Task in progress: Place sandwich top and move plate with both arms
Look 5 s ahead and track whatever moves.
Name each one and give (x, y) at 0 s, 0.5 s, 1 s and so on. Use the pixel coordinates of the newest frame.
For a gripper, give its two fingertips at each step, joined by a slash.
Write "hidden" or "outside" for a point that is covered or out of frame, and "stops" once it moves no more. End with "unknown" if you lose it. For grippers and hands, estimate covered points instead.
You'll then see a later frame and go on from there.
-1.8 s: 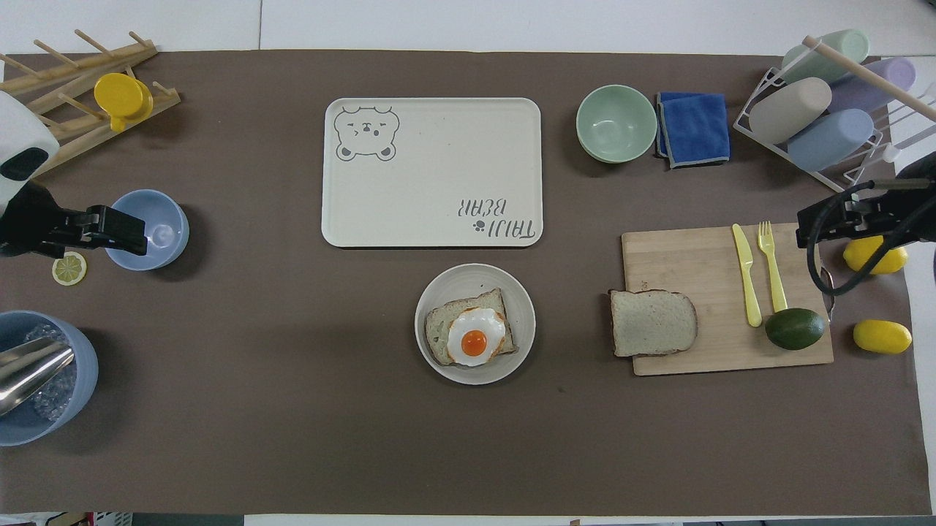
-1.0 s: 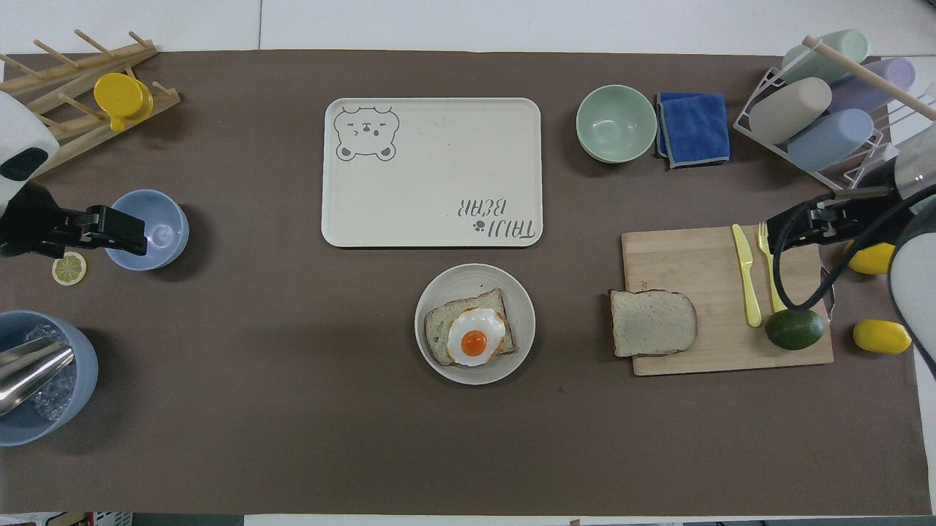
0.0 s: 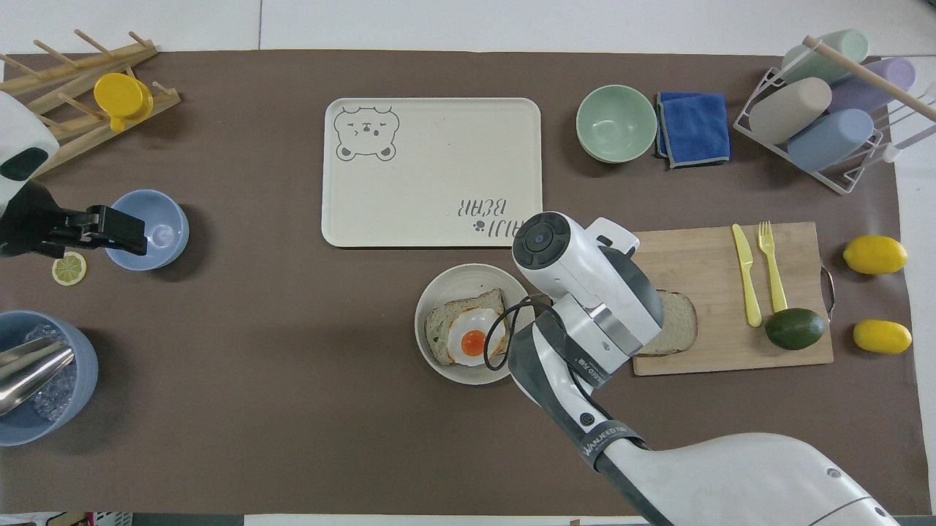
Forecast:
plain bread slice: (652, 323) (652, 323) (656, 320) (521, 307) (488, 329) (484, 324) stops
robot's left gripper: (137, 244)/(58, 248) (137, 244)/(59, 248) (136, 244)/(57, 248) (136, 246)/(57, 250) (135, 246)/(56, 250) (137, 245)/(59, 250) (162, 245)/(87, 251) (314, 267)/(254, 276) (402, 313)/(351, 316) (424, 322)/(382, 326) (423, 324)/(398, 328)
robot's right gripper: (641, 303)/(589, 311) (647, 321)/(604, 330) (633, 328)/(622, 330) (516, 314)/(512, 316) (465, 344)/(461, 345) (463, 336)/(442, 342) (536, 271)/(475, 277) (732, 243)/(659, 240) (869, 249)/(788, 254) (874, 259)/(795, 265) (890, 267)/(811, 269)

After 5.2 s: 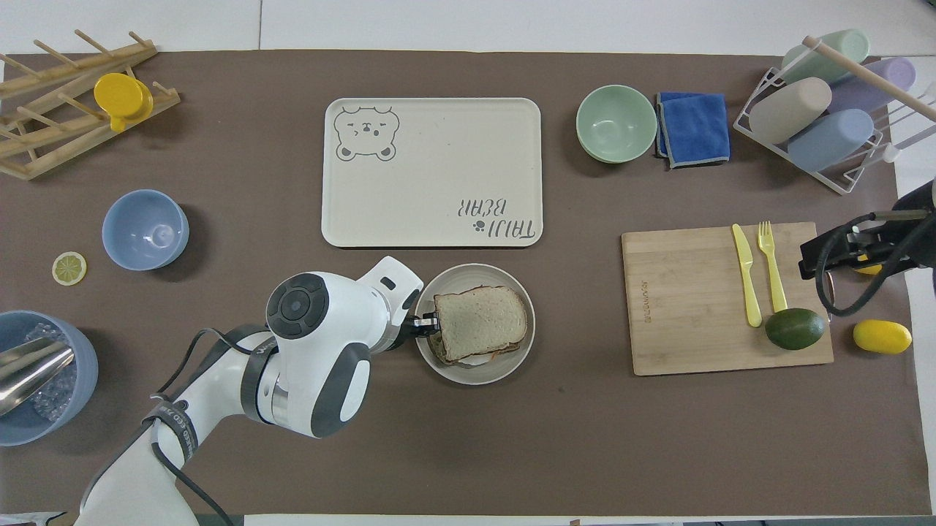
plain bread slice: (480, 321) (478, 314) (455, 245) (433, 181) (423, 153) stops
round white plate: (475, 323) (474, 321) (452, 262) (430, 197) (420, 168) stops
bread slice with fried egg: (471, 329) (471, 325) (449, 266) (427, 202) (417, 172) stops
robot's left gripper: (427, 325)/(408, 328) (422, 324)/(418, 324) (393, 271)/(390, 272) (363, 183)/(361, 184) (363, 167)/(361, 168) (366, 165)/(355, 168) (319, 144)/(270, 159) (203, 170)/(135, 182) (180, 253)/(105, 262) (158, 240)/(80, 250) (134, 238)/(52, 245)
robot's right gripper: (885, 267)/(806, 270) (883, 266)/(804, 270) (897, 263)/(817, 265) (905, 263)/(825, 264) (905, 263)/(825, 263) (905, 263)/(825, 263) (905, 263)/(825, 263) (896, 260)/(815, 262) (896, 248)/(816, 250) stops

